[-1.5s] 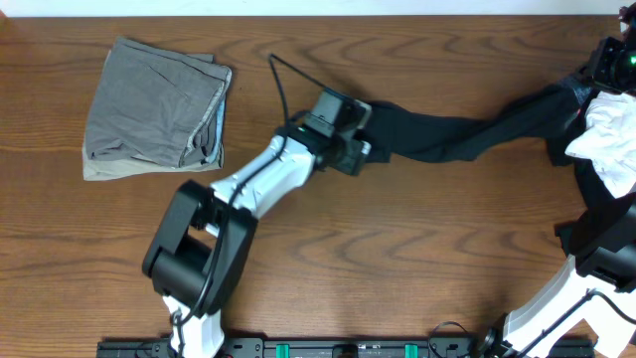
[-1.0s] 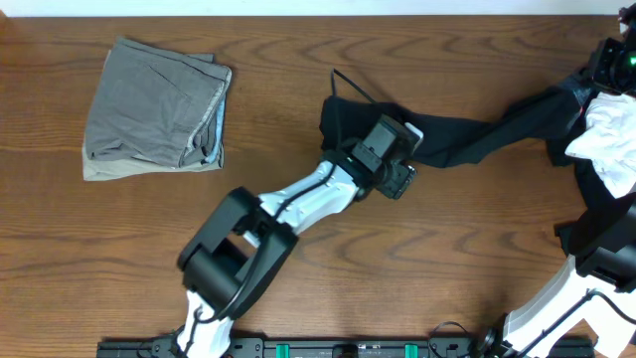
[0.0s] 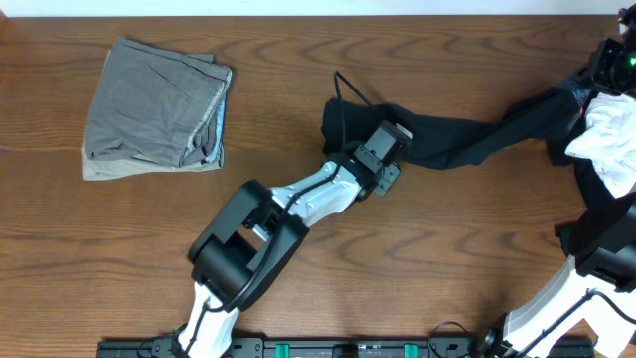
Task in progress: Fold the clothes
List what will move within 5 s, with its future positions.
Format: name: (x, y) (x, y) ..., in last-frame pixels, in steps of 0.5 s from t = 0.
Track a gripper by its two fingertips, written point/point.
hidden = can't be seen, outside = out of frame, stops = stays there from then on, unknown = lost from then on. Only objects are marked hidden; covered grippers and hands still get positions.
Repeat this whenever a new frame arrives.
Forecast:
black leggings with red-trimmed waistband: (455, 133) (446, 135) (437, 136) (436, 144) (444, 158) (440, 163) (426, 162) stops
robot's left gripper: (379, 160)/(380, 161) (331, 126)/(332, 126) (240, 121)/(241, 121) (232, 135)/(233, 135) stops
robot's right gripper: (578, 74)/(578, 74) (578, 74)/(578, 74) (588, 76)/(588, 76) (611, 91)/(611, 91) (620, 128)/(620, 128) (615, 106)/(618, 108) (619, 119)/outside (561, 152)/(574, 161) (552, 129)/(559, 134) (547, 161)/(572, 180) (541, 175)/(563, 193)

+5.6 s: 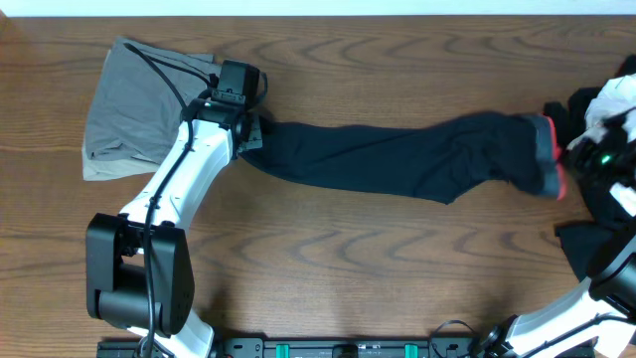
black leggings with red-trimmed waistband: (417, 157) (420, 156) (420, 156) (423, 156) (436, 157) (438, 157) (438, 157) (438, 157) (438, 157) (437, 156) (421, 157)
robot's left gripper: (229, 135)/(232, 135) (230, 132)/(234, 132) (231, 133)/(238, 132) (282, 117)/(283, 118) (400, 128)/(400, 129) (401, 147)/(404, 150) (382, 157)/(397, 169) (323, 132)/(345, 141) (314, 134)/(337, 142) (308, 136)/(330, 144) (259, 121)/(283, 125)
robot's right gripper: (565, 155)/(565, 155) (579, 134)/(591, 141) (570, 146)/(592, 159) (562, 150)/(582, 163) (562, 150)/(580, 162) (561, 149)/(580, 162) (560, 151)/(578, 164) (558, 152)/(583, 170) (538, 168)/(561, 188) (542, 161)/(542, 161) (506, 102)/(506, 102)

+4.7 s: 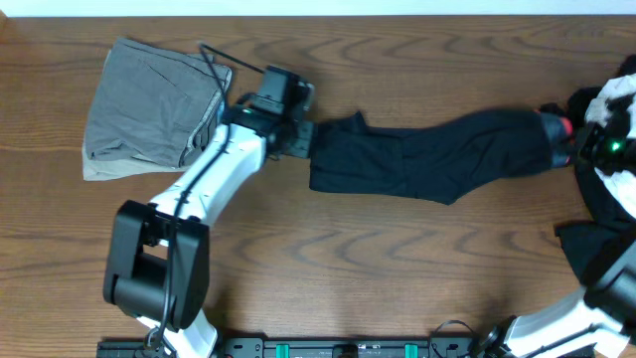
black leggings with red-trimmed waistband: (437, 156) (409, 158) (399, 160) (395, 158) (393, 157) (433, 147) (431, 142) (421, 150) stops
robot's left gripper: (285, 132)/(308, 139) (255, 116)/(280, 120) (255, 116)/(280, 120) (250, 116)/(284, 121) (249, 120)/(284, 126) (249, 121)/(284, 126) (249, 121)/(284, 126) (263, 124)/(297, 129) (318, 131)/(351, 140) (378, 149)/(379, 149) (402, 125)/(406, 126)
robot's right gripper: (557, 136)/(557, 136) (449, 113)/(449, 113) (373, 159)/(384, 151) (456, 130)/(487, 133) (446, 152)/(454, 155) (484, 124)/(485, 124) (429, 135)/(429, 135) (391, 154)/(404, 150) (451, 117)/(483, 118) (452, 129)/(459, 129) (439, 146)/(445, 147)

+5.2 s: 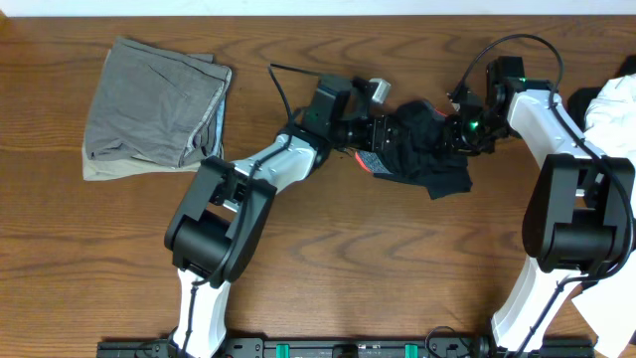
black leggings with red-trimmed waistband: (421, 150) (421, 150) (423, 151) (411, 144) (329, 95) (247, 62) (167, 91) stops
robot's left gripper: (400, 130)/(408, 133) (361, 157)/(391, 158) (384, 144)/(414, 149) (409, 155)/(411, 155) (359, 121)/(360, 121) (202, 39)/(203, 39) (107, 128)/(136, 107) (42, 112)/(85, 91) (166, 137)/(222, 144) stops
robot's right gripper: (434, 150)/(441, 150) (434, 150)/(441, 150) (428, 152)/(435, 152) (429, 156)/(434, 157) (462, 140)/(466, 140) (471, 129)/(475, 129) (471, 129)/(475, 129) (457, 102)/(462, 102) (426, 87)/(470, 66) (440, 93)/(494, 67) (461, 141)/(523, 118)

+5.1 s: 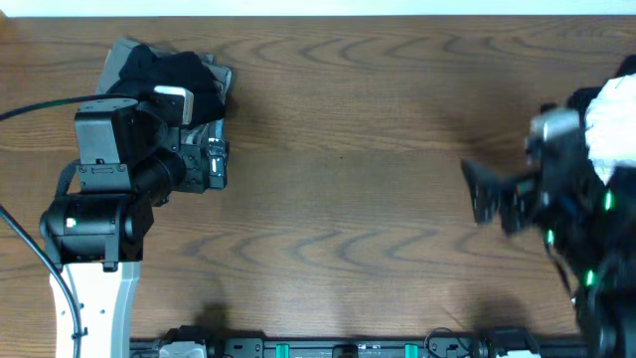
robot's left gripper: (168, 137)/(226, 147) (168, 137)/(226, 147) (169, 137)/(226, 147) (168, 137)/(226, 147) (169, 137)/(226, 147) (156, 121)/(219, 133) (172, 171)/(230, 182) (178, 189)/(235, 200) (185, 197)/(239, 206) stops
robot's right gripper: (464, 170)/(527, 146) (452, 209)/(511, 190) (439, 215)/(491, 198) stops

